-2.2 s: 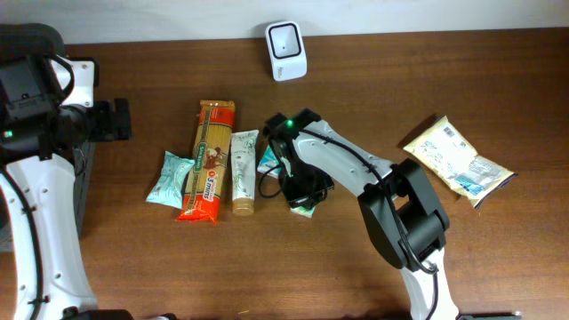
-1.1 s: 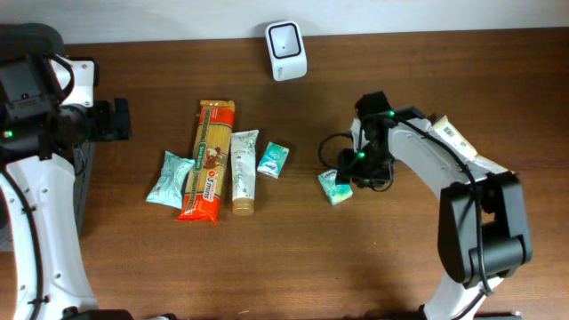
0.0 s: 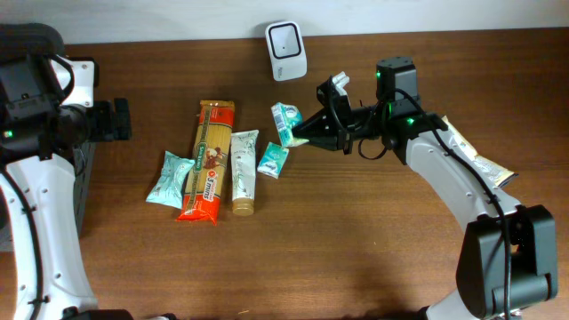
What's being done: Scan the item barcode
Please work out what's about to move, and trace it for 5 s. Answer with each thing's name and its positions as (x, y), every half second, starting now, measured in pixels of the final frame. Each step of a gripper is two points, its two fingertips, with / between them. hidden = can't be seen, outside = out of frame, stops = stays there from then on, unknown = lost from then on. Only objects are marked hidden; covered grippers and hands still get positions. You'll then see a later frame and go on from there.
small teal tissue pack: (288, 124) (292, 145) (282, 21) hidden (386, 154) (402, 172) (412, 176) stops
small teal tissue pack: (273, 159) (273, 159) (273, 159) (273, 159) (273, 159) (273, 159) (273, 159) (273, 159) hidden hidden (298, 148)
right gripper: (294, 133)/(300, 126) (296, 151)/(300, 137) (277, 25)/(291, 21) (280, 31)/(293, 27) (380, 148)/(400, 153) (372, 156)/(390, 154) (287, 129)/(295, 110) (250, 162)/(284, 161) (266, 164)/(296, 164) (289, 157)/(311, 152) (305, 128)/(310, 116)

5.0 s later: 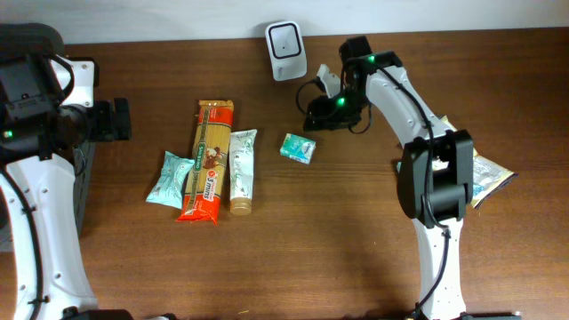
small teal tissue pack: (298, 148) (297, 150) (296, 103) (302, 125) hidden (283, 32) (369, 102) (420, 160) (434, 180) (434, 180) hidden
white tube with gold cap: (242, 171) (242, 171) (242, 171) (242, 171) (242, 171) (242, 171) (242, 171) (242, 171) (242, 171) (246, 173) (240, 199)
right gripper: (305, 128)/(310, 116) (303, 148)/(309, 139) (305, 108)/(310, 101) (310, 127)/(315, 117) (290, 52)/(305, 47) (281, 33)/(296, 31) (358, 105)/(381, 103) (388, 119)/(402, 104) (296, 152)/(314, 142) (244, 172)/(252, 154) (270, 184)/(272, 162)

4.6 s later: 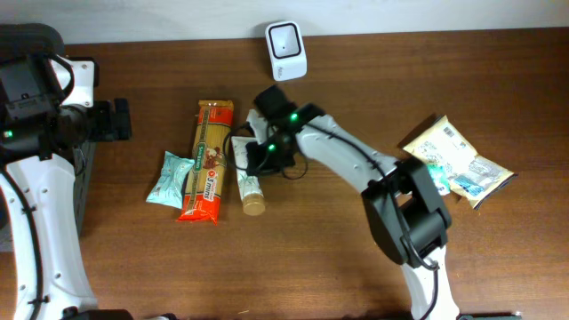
white tube with gold cap: (248, 174) (237, 205) (237, 205) (315, 191) (332, 176) (321, 180) (318, 185) (315, 182) (307, 169) (296, 150) (285, 145)
right gripper: (249, 171)/(252, 148) (276, 188)/(277, 165) (238, 172)/(244, 157) (296, 157)/(314, 156) (301, 150)/(322, 145) (295, 157)/(323, 153) (294, 179)/(320, 173) (304, 177)/(331, 169) (314, 177)/(335, 168) (294, 156)/(306, 143) (281, 153)/(291, 142)

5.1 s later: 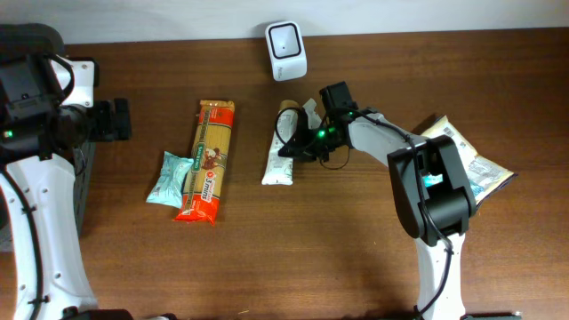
small teal tissue pack: (434, 180) hidden hidden (434, 180) (434, 180) hidden (432, 181) hidden (441, 196) hidden hidden
white tube with gold cap: (283, 145) (298, 115) (312, 51) (304, 45) (318, 67) (357, 128) (392, 172) (398, 171) stops
orange spaghetti packet: (208, 162) (208, 162) (208, 162) (208, 162) (208, 162) (208, 162) (208, 162) (208, 162) (208, 162) (281, 180) (279, 186)
right gripper: (279, 154)/(289, 143) (293, 126)/(304, 113) (304, 65)/(318, 50) (297, 47)/(314, 41) (310, 75)/(328, 70) (346, 137)/(370, 134) (343, 153)/(363, 147) (261, 118)/(269, 99) (210, 159)/(216, 137) (269, 165)/(293, 163) (272, 165)/(295, 160)

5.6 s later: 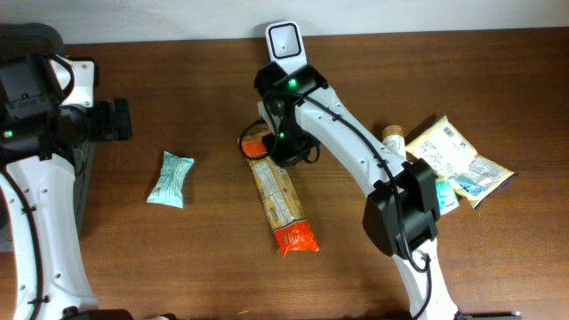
orange spaghetti packet: (277, 193) (276, 195) (276, 196) (280, 190) (280, 174) (288, 173) (283, 135) (308, 59) (311, 37) (300, 38) (320, 84)
right gripper: (276, 164)/(299, 157) (272, 172)/(279, 152) (282, 200)/(283, 173) (289, 201)/(289, 175) (271, 211)/(284, 190) (290, 192)/(311, 180) (284, 170)/(293, 148) (306, 79)/(320, 67) (314, 52)/(332, 45) (308, 53)/(327, 45) (318, 111)/(338, 100)

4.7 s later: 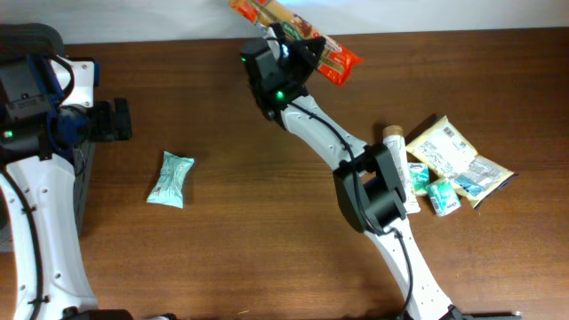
orange spaghetti packet: (296, 35) (335, 106) (373, 163) stops
light teal wipes pouch: (171, 180) (171, 180) (171, 180) (171, 180) (169, 183) (198, 178) (227, 172) (260, 168) (257, 175) (259, 162) (255, 155)
right gripper: (305, 50)/(323, 40) (335, 112)/(350, 97) (375, 114)/(380, 87) (175, 167)/(180, 153) (186, 173)/(192, 161) (199, 170)/(214, 162) (212, 167)/(235, 162) (248, 153)/(275, 154) (238, 195)/(266, 188) (258, 175)/(286, 166) (273, 123)/(279, 100)

